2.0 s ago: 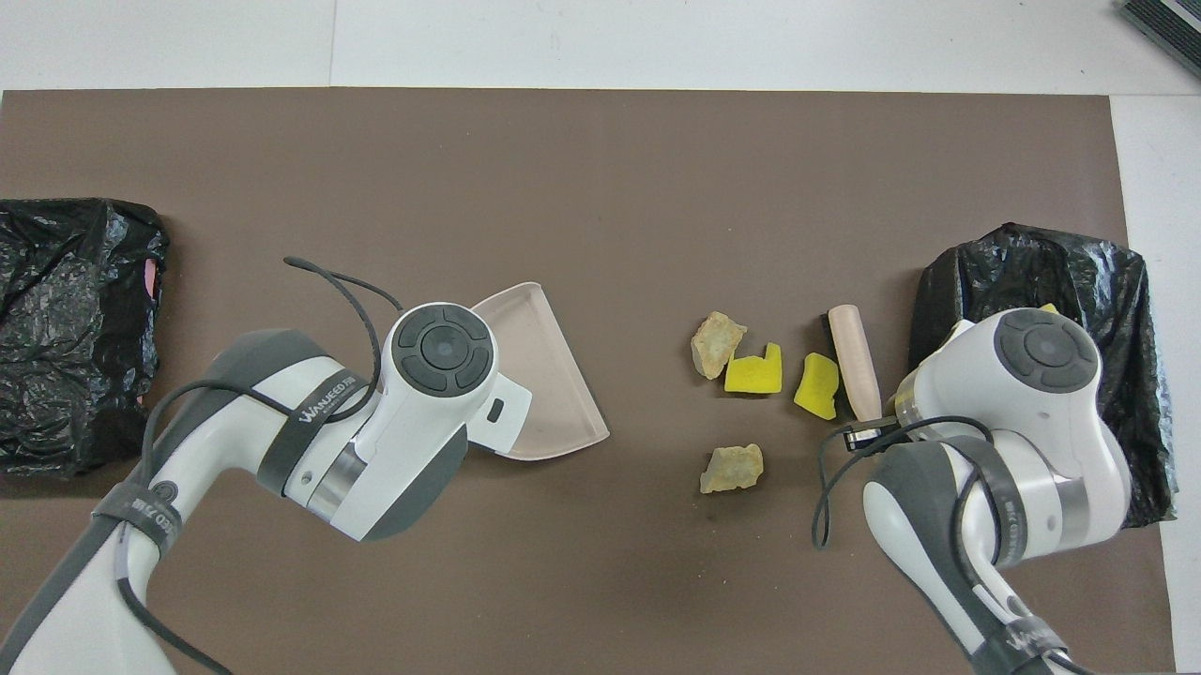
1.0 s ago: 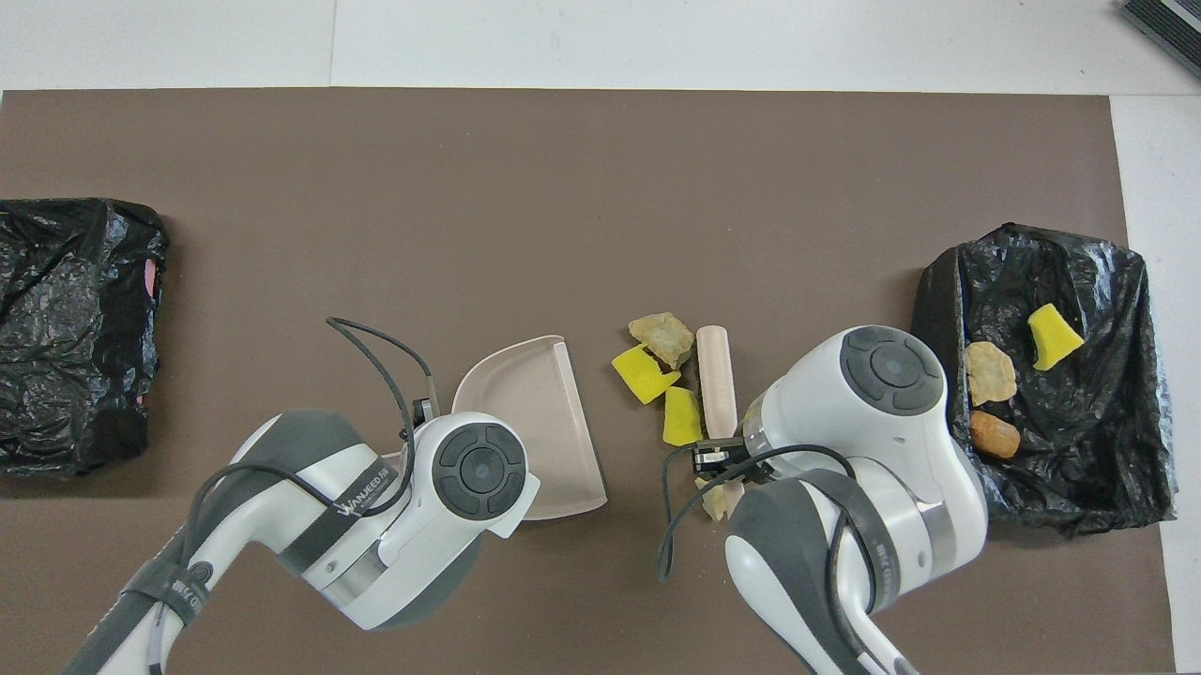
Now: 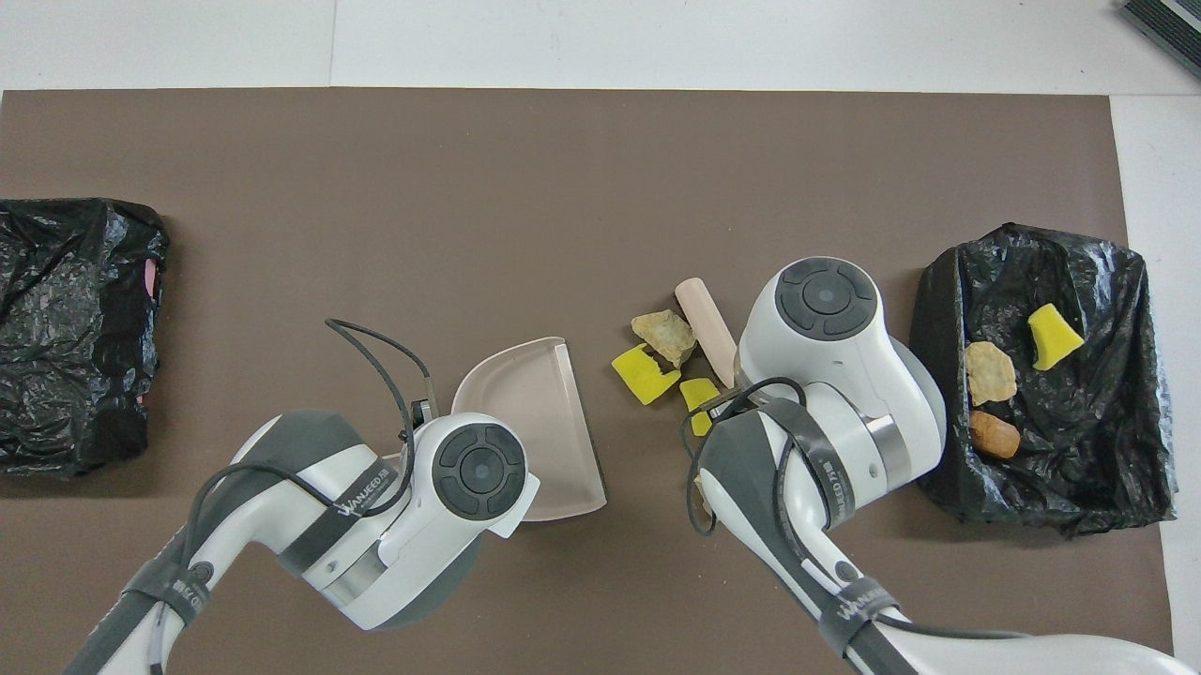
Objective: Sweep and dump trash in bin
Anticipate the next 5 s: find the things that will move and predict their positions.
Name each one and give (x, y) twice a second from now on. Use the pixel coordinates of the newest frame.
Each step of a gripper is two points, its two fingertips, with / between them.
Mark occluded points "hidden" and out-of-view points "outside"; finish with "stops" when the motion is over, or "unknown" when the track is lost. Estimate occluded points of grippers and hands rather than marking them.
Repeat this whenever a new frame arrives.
beige hand brush: (732, 371) (643, 426) (615, 439) (716, 440) (761, 470) (753, 508) (699, 508) (611, 509) (588, 513) (638, 504) (664, 503)
tan bread chunk: (664, 336) (576, 384) (532, 405) (536, 404) (533, 401) (533, 401) (533, 401) (519, 392) stops
notched yellow sponge piece: (644, 373) (576, 429) (540, 452) (540, 451) (537, 448) (537, 448) (537, 448) hidden hidden (507, 452) (502, 451)
yellow sponge piece: (706, 405) hidden hidden (659, 443) (659, 443) (659, 443) (634, 432) (565, 427) (536, 431) (555, 432) (561, 429)
bread chunk with orange crust: hidden hidden hidden (715, 482) (715, 482) (715, 482) (663, 479) (572, 481) (538, 482) stops
robot's right gripper: (759, 405)/(741, 413) (666, 464)/(649, 472) (630, 475)/(613, 481) (741, 478)/(722, 482) (793, 504)/(772, 502) (772, 561)/(752, 557) (711, 548)/(692, 547) (610, 557)/(591, 556) (586, 558)/(567, 561) (675, 546)/(656, 549) (689, 550)/(668, 554)

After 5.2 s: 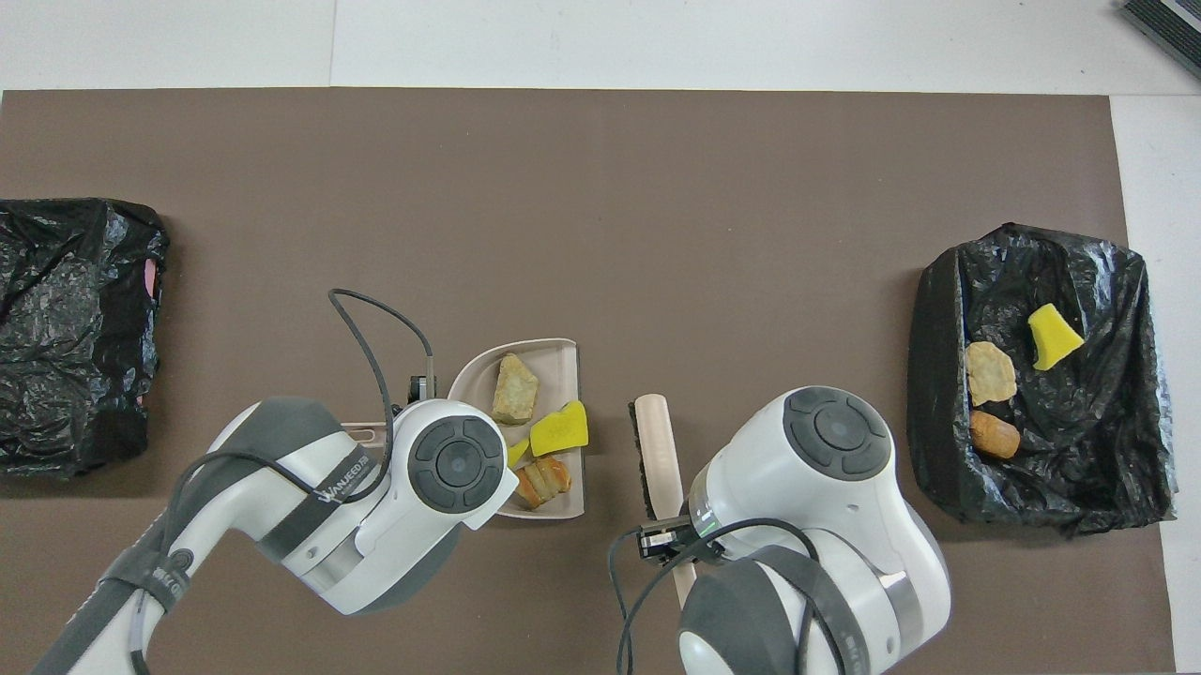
beige dustpan: (497, 429) (456, 382) (320, 315) (135, 299) (30, 298) hidden hidden hidden hidden hidden (16, 288)
beige hand brush: (666, 504) (656, 526) (580, 572) (549, 579) stops
tan bread chunk: (514, 388) (472, 339) (335, 271) (139, 259) (17, 259) hidden hidden (22, 298) (21, 298) (21, 298) hidden
notched yellow sponge piece: (499, 450) (450, 403) (309, 345) (122, 337) (11, 341) hidden hidden hidden hidden hidden hidden
yellow sponge piece: (559, 427) (517, 383) (386, 313) (195, 296) (47, 299) (3, 317) (8, 339) (15, 349) (10, 349) (9, 349) hidden
bread chunk with orange crust: (539, 482) (494, 439) (368, 377) (184, 364) (42, 364) (0, 367) hidden (20, 390) (50, 377) stops
robot's left gripper: (414, 440)/(414, 416) (363, 392)/(364, 367) (214, 332)/(212, 303) (3, 327)/outside outside outside outside outside outside outside outside
robot's right gripper: (689, 554)/(668, 557) (682, 579)/(661, 582) (595, 625)/(574, 628) (552, 631)/(532, 633) (572, 623)/(514, 629) (638, 560)/(549, 567) (767, 448)/(675, 477) (928, 361)/(834, 389) (1056, 340)/(958, 349) (1144, 339)/(1041, 334) (1152, 342)/(1046, 337)

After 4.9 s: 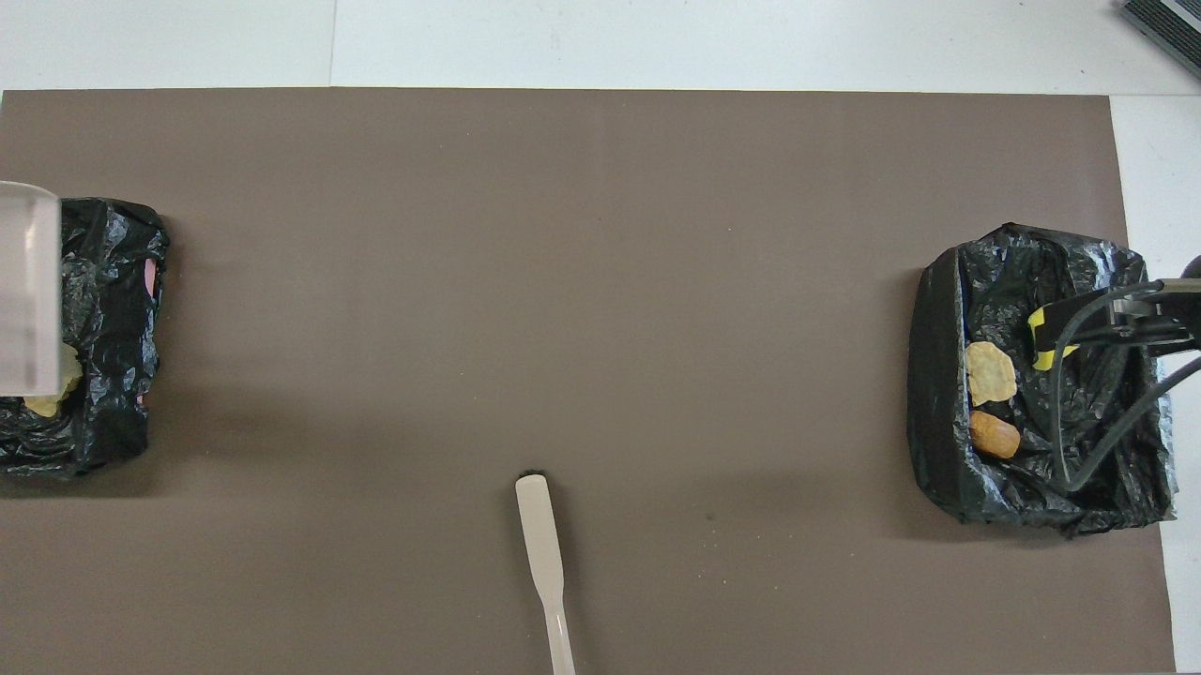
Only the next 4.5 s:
beige dustpan: (4, 291) (130, 266) (304, 256) (446, 261) (492, 252) (523, 265) (529, 274) stops
robot's left gripper: outside (4, 309)/outside (232, 335)/(211, 315) (411, 357)/(386, 348) (474, 327)/(449, 323) (528, 345)/(504, 343) (542, 335)/(494, 331) (471, 281)/(388, 284) (204, 290)/(97, 288) (77, 334)/outside

